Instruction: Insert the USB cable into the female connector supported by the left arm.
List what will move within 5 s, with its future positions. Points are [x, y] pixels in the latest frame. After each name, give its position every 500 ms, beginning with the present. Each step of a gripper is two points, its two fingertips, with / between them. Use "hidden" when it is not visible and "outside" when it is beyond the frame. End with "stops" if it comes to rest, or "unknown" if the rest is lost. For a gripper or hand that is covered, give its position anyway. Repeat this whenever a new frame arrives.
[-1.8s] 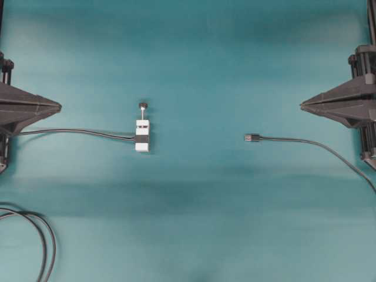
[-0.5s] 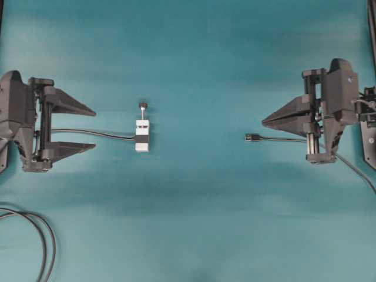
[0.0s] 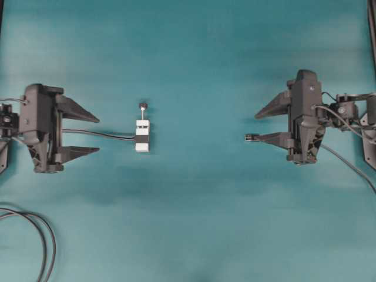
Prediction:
black USB cable plug: [253, 137] [253, 137] [253, 137] [253, 137] [253, 137] [253, 136] [253, 136] [254, 136] [253, 136] [244, 135] [214, 132]
robot's left gripper: [101, 118]/[100, 153] [108, 116]/[106, 152] [107, 117]/[106, 152] [108, 116]/[107, 151] [110, 113]/[109, 148] [110, 112]/[110, 147] [109, 111]/[110, 146] [109, 111]/[110, 146] [106, 112]/[106, 146] [104, 112]/[104, 147] [110, 121]/[109, 155]
robot's right gripper: [256, 139]/[257, 112] [258, 142]/[260, 117] [257, 144]/[259, 120] [257, 143]/[259, 124] [257, 147]/[258, 129] [257, 146]/[258, 132] [261, 148]/[262, 131] [261, 150]/[263, 131] [263, 144]/[264, 135] [246, 139]/[247, 129] [214, 136]/[215, 125]

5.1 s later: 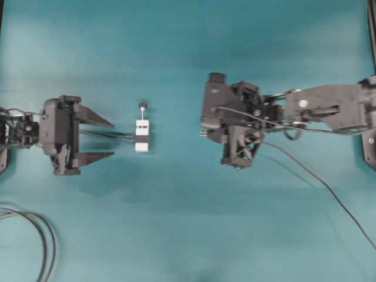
black USB cable plug: [207, 133] [180, 139] [166, 139] [163, 140] [158, 140] [157, 139] [157, 138] [156, 138] stops
robot's left gripper: [117, 123]/[115, 156] [132, 122]/[132, 155] [132, 115]/[132, 148] [133, 120]/[134, 143] [137, 122]/[137, 145] [138, 122]/[138, 145] stops
robot's right gripper: [208, 138]/[209, 127] [180, 142]/[181, 132] [165, 142]/[166, 132] [163, 142]/[164, 132] [157, 143]/[157, 133] [158, 141]/[158, 130] [155, 140]/[155, 130] [154, 140]/[155, 130] [153, 140]/[153, 129] [152, 140]/[152, 130] [150, 143]/[150, 133]

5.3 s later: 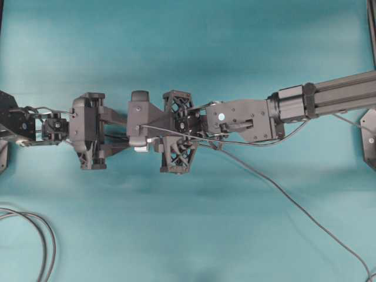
white clamp with female USB connector: [141, 133] [142, 133] [144, 132] [145, 132] [147, 132] stops
robot's left gripper: [141, 122]/[141, 145] [142, 122]/[142, 145] [145, 121]/[145, 144] [147, 122]/[147, 145] [148, 123]/[148, 146] [148, 123]/[148, 146] [142, 116]/[141, 149] [123, 113]/[123, 149] [105, 110]/[104, 147] [60, 98]/[61, 139] [57, 101]/[56, 141]
robot's right gripper: [149, 143]/[149, 133] [149, 143]/[149, 132] [148, 142]/[148, 131] [147, 141]/[147, 131] [145, 142]/[145, 131] [145, 142]/[145, 131] [146, 141]/[146, 130] [153, 149]/[153, 120] [190, 146]/[190, 116] [222, 143]/[222, 113] [262, 144]/[260, 112]

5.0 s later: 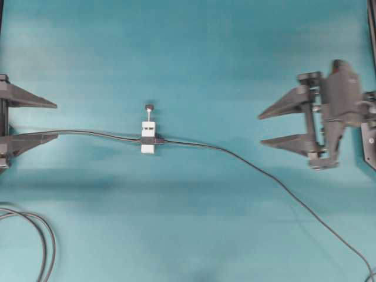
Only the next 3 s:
robot's left gripper: [57, 101]/[56, 141] [56, 99]/[55, 140] [55, 97]/[54, 139] [55, 99]/[54, 140] [55, 106]/[53, 146] [55, 109]/[53, 149] [55, 111]/[53, 150]
robot's right gripper: [263, 144]/[260, 112] [304, 143]/[300, 110] [314, 146]/[310, 112] [315, 148]/[312, 117] [315, 148]/[312, 117] [318, 146]/[315, 115] [318, 146]/[315, 115]

